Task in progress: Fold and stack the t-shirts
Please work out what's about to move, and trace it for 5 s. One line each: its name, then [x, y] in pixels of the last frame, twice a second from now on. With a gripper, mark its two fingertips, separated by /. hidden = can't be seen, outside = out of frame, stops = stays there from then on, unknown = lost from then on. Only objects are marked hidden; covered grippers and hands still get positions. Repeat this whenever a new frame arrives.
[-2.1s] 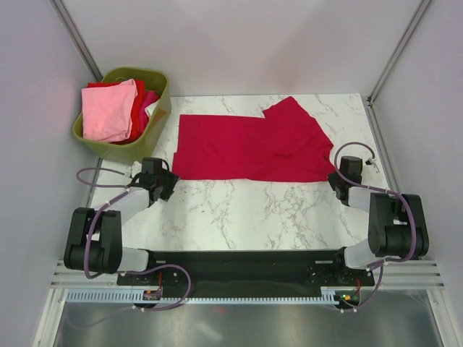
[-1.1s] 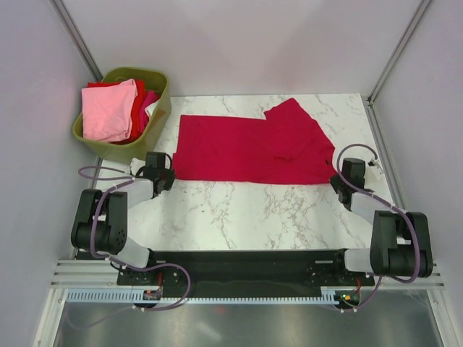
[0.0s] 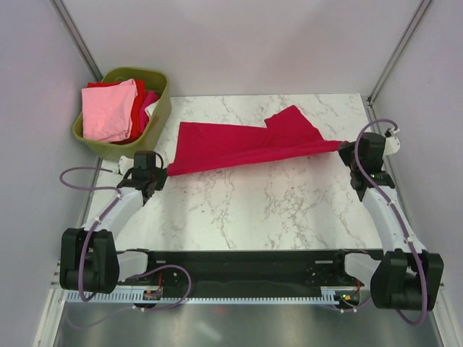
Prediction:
crimson t-shirt: [254, 141] [257, 163] [256, 167] stops
robot's left gripper: [165, 175]/[165, 175] [164, 189]/[164, 189] [164, 201]/[165, 200] [155, 188]/[164, 175] [168, 160]/[181, 146] [174, 141]/[189, 129] [178, 135]/[192, 125] [178, 139]/[188, 133] [175, 133]/[185, 127] [177, 134]/[185, 130] [181, 132]/[181, 132]
robot's right gripper: [342, 146]/[342, 146] [339, 200]/[339, 200] [343, 197]/[347, 206] [337, 160]/[344, 167] [309, 113]/[318, 119] [292, 114]/[302, 119] [295, 117]/[295, 117] [296, 118]/[296, 118] [296, 120]/[296, 120] [295, 121]/[295, 121] [299, 125]/[299, 125]

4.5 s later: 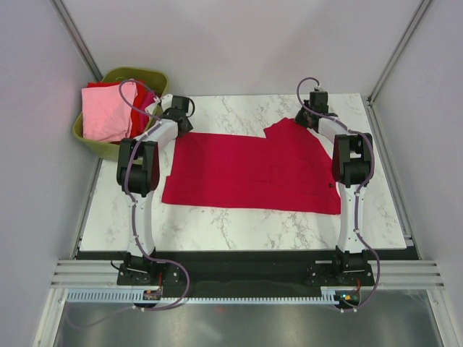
crimson t-shirt: [255, 170] [255, 170] [255, 170] [255, 170] [255, 170] [257, 170] [265, 168] stops
robot's left gripper: [177, 134]/[185, 130] [181, 132]/[181, 132] [180, 133]/[184, 131] [183, 133]/[193, 131] [177, 129]/[190, 130] [177, 134]/[190, 135] [185, 127]/[199, 125] [189, 125]/[202, 123] [189, 127]/[200, 125] [193, 125]/[196, 125] [197, 125]/[197, 125]
robot's right gripper: [295, 121]/[295, 121] [299, 125]/[299, 125] [299, 126]/[299, 126] [298, 124]/[298, 124] [297, 124]/[297, 124] [312, 124]/[312, 124] [329, 121]/[329, 121] [326, 123]/[326, 123] [325, 123]/[325, 123] [324, 122]/[324, 122] [316, 122]/[316, 122]

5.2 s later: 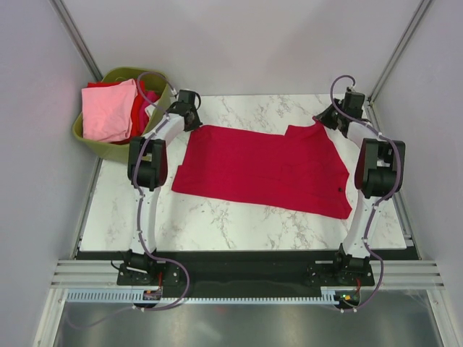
crimson t-shirt: [265, 168] [265, 169] [264, 171] [264, 173] [263, 175] [262, 178] stops
robot's left gripper: [197, 128]/[197, 128] [192, 129]/[192, 129] [187, 127]/[187, 127] [184, 127]/[184, 127] [185, 131]/[185, 131] [185, 136]/[185, 136] [181, 144]/[181, 144] [166, 152]/[179, 144] [186, 143]/[196, 138] [243, 148]/[252, 146] [264, 158]/[272, 156]
robot's right gripper: [316, 118]/[316, 118] [320, 118]/[320, 118] [325, 122]/[325, 122] [330, 140]/[330, 140] [332, 150]/[332, 150] [331, 163]/[331, 163] [327, 179]/[327, 179] [323, 180]/[331, 186] [301, 166]/[309, 169] [294, 161]/[302, 165] [291, 167]/[298, 170]

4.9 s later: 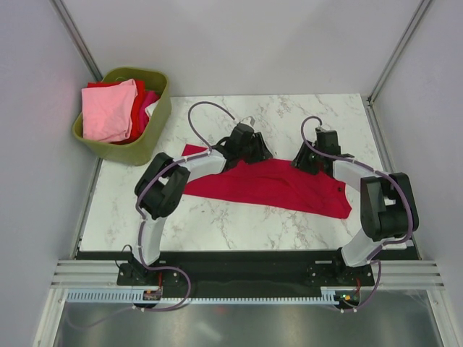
robot's left gripper: [264, 158]/[271, 156] [264, 162]/[272, 160] [263, 165]/[271, 162] [268, 168]/[277, 167] [273, 181]/[286, 181] [275, 190]/[285, 189] [284, 191]/[284, 191] [283, 190]/[283, 190] [278, 188]/[278, 188] [276, 192]/[278, 191] [252, 176]/[263, 175]
robot's right gripper: [291, 165]/[298, 168] [291, 175]/[291, 175] [281, 187]/[287, 190] [301, 176]/[307, 179] [317, 187]/[324, 192] [319, 184]/[325, 189] [318, 183]/[324, 187] [313, 187]/[320, 191] [304, 192]/[311, 195] [303, 195]/[310, 198] [319, 186]/[322, 188]

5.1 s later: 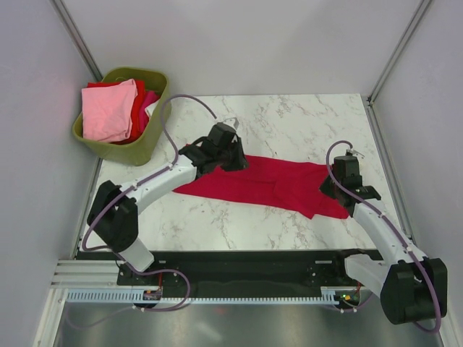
crimson t-shirt: [262, 181] [262, 181] [262, 181] [262, 178] [259, 184] [256, 191] [256, 193] [255, 193] [255, 193] [255, 193] [257, 184]
robot's left gripper: [245, 166]/[247, 165] [205, 158]/[205, 158] [201, 161]/[201, 161] [198, 178]/[198, 178] [208, 210]/[208, 210] [234, 235]/[234, 235] [248, 224]/[249, 224] [223, 213]/[231, 212] [214, 218]/[223, 216] [209, 214]/[217, 212] [208, 215]/[217, 213]
robot's right gripper: [322, 186]/[322, 186] [322, 188]/[322, 188] [322, 184]/[322, 184] [320, 163]/[320, 163] [305, 143]/[305, 143] [270, 132]/[270, 132] [262, 128]/[267, 130] [285, 142]/[292, 145] [286, 150]/[294, 153] [281, 142]/[288, 146] [277, 124]/[278, 126]

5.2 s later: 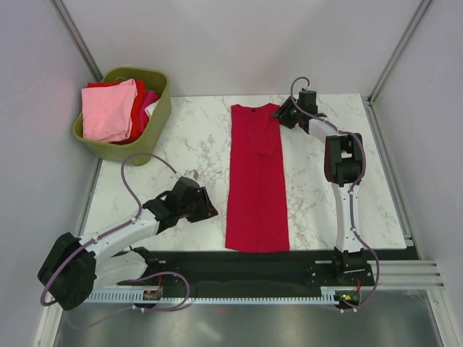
crimson t-shirt: [258, 180] [258, 180] [258, 180] [258, 180] [258, 180] [257, 175] [257, 162] [257, 156] [257, 153] stops
robot's left gripper: [208, 215]/[216, 212] [212, 214]/[224, 212] [215, 230]/[227, 229] [219, 243]/[228, 242] [223, 244]/[230, 243] [228, 244]/[228, 244] [231, 203]/[231, 203] [235, 177]/[235, 177] [232, 166]/[232, 166] [234, 158]/[235, 157] [225, 168]/[235, 163]
robot's right gripper: [273, 117]/[278, 122] [280, 138]/[289, 144] [291, 202]/[301, 205] [287, 235]/[296, 237] [282, 244]/[289, 246] [285, 246]/[285, 246] [281, 198]/[281, 198] [287, 174]/[287, 174] [283, 159]/[283, 159] [285, 154]/[285, 154] [286, 164]/[297, 169]

